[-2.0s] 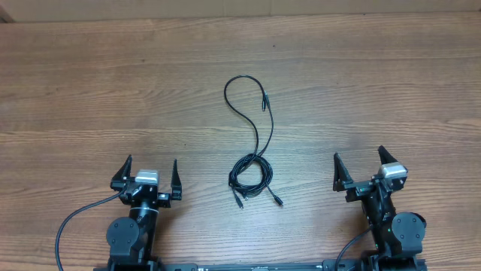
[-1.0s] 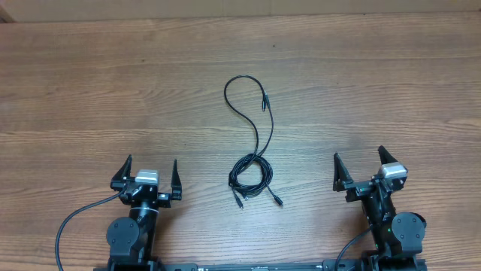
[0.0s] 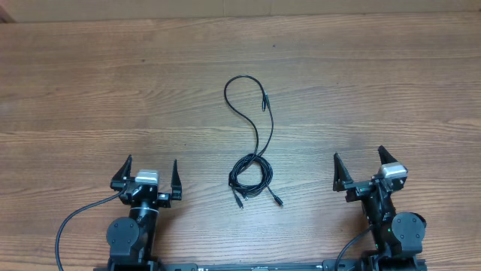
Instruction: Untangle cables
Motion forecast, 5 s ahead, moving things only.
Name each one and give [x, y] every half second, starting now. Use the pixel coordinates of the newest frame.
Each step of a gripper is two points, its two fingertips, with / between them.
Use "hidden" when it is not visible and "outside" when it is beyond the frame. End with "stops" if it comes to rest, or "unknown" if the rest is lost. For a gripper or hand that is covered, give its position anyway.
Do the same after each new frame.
black cable bundle: [252, 152] [252, 152] [252, 152] [252, 152] [252, 152] [252, 152] [252, 152] [252, 152] [253, 151] [260, 147] [253, 132]
robot's left gripper: [133, 157]/[174, 161] [131, 154]/[173, 158] [135, 153]/[178, 161] [135, 139]/[179, 148] [175, 118]/[208, 127] [194, 157]/[208, 146] [204, 178]/[228, 161] [223, 187]/[240, 167] [236, 192]/[247, 181] [236, 172]/[237, 172] [224, 152]/[224, 152]

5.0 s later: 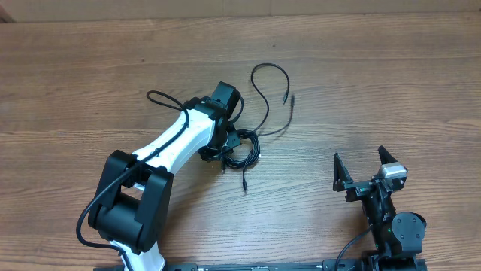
black cable bundle: [253, 132] [259, 139] [261, 142] [263, 145] [264, 147] [263, 149] [260, 148] [260, 150] [262, 156] [266, 164] [268, 173]
robot's left gripper: [224, 152]/[224, 152] [226, 155]/[226, 155] [223, 158]/[223, 158] [210, 149]/[234, 147] [213, 175]/[231, 163] [227, 170]/[228, 170] [221, 161]/[222, 161] [221, 139]/[222, 139] [232, 142]/[233, 142] [238, 143]/[238, 143] [250, 151]/[251, 151]

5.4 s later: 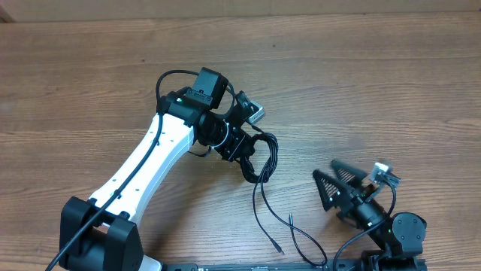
black cable bundle: [269, 181] [271, 182] [277, 173] [287, 184] [287, 191] [288, 190] [285, 188] [282, 189] [281, 188] [278, 184] [274, 177]
robot's left gripper: [252, 151]/[252, 151] [255, 153]/[256, 153] [256, 149]/[257, 149] [266, 162]/[267, 162] [260, 170]/[261, 170] [263, 155]/[264, 155] [263, 149]/[264, 149] [263, 155]/[263, 155] [258, 168]/[258, 169] [263, 162]/[264, 162] [258, 146]/[258, 146]
robot's right gripper: [315, 173]/[331, 162] [310, 182]/[319, 174] [307, 177]/[319, 177] [291, 161]/[304, 157] [283, 167]/[284, 166] [283, 174]/[283, 174] [276, 174]/[276, 174] [271, 172]/[271, 172] [273, 167]/[273, 167] [280, 162]/[288, 163] [275, 162]/[293, 163]

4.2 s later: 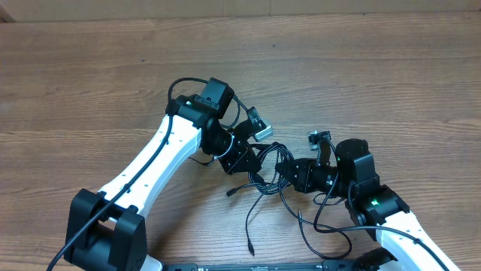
black cable bundle: [280, 188] [277, 181] [273, 174] [269, 167] stops
robot's left gripper: [259, 169]/[259, 169] [263, 155]/[263, 155] [250, 143]/[253, 144] [235, 141]/[257, 142] [226, 131]/[248, 132] [232, 143]/[242, 144] [234, 146]/[246, 146] [241, 145]/[242, 145] [241, 145]/[242, 145] [238, 158]/[247, 153] [234, 139]/[257, 135]
robot's right gripper: [279, 166]/[279, 166] [278, 161]/[291, 162] [273, 162]/[294, 163] [272, 161]/[294, 162] [272, 163]/[295, 164] [272, 164]/[295, 165] [273, 163]/[296, 165] [273, 162]/[297, 164] [271, 167]/[293, 168] stops

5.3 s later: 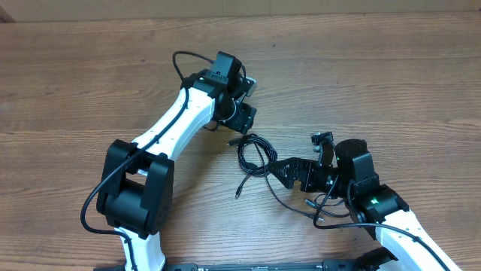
black cable bundle: [273, 168] [273, 168] [272, 169] [271, 169] [270, 165] [270, 146] [277, 145] [277, 145] [277, 145] [276, 146] [273, 142]
robot's left gripper: [231, 116]/[251, 125] [248, 120]/[257, 134] [250, 133]/[256, 144] [252, 139]/[254, 144] [245, 134]/[245, 134] [222, 138]/[234, 137] [227, 121]/[257, 132] [238, 126]/[254, 136] [239, 143]/[244, 143] [241, 143]/[241, 143] [239, 131]/[239, 131]

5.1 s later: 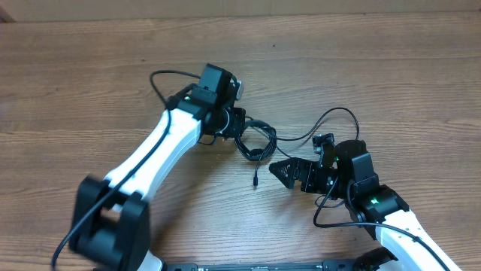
black cable bundle: [272, 140] [265, 145] [271, 147] [277, 145] [275, 146] [266, 146] [265, 139] [265, 136] [267, 134] [270, 130] [271, 129]
robot's left gripper: [239, 125]/[239, 125] [235, 123]/[235, 123] [243, 122]/[244, 122] [249, 119]/[249, 119] [250, 119]/[250, 119] [245, 117]/[245, 117] [233, 110]/[234, 111] [235, 104]/[236, 104] [240, 107]/[240, 107] [231, 111]/[231, 111] [229, 116]/[229, 117]
robot's right gripper: [271, 168]/[293, 172] [267, 168]/[287, 172] [301, 142]/[334, 152] [296, 130]/[319, 151] [272, 121]/[283, 141] [271, 125]/[278, 140] [271, 106]/[282, 129] [257, 99]/[263, 128] [258, 110]/[259, 114] stops

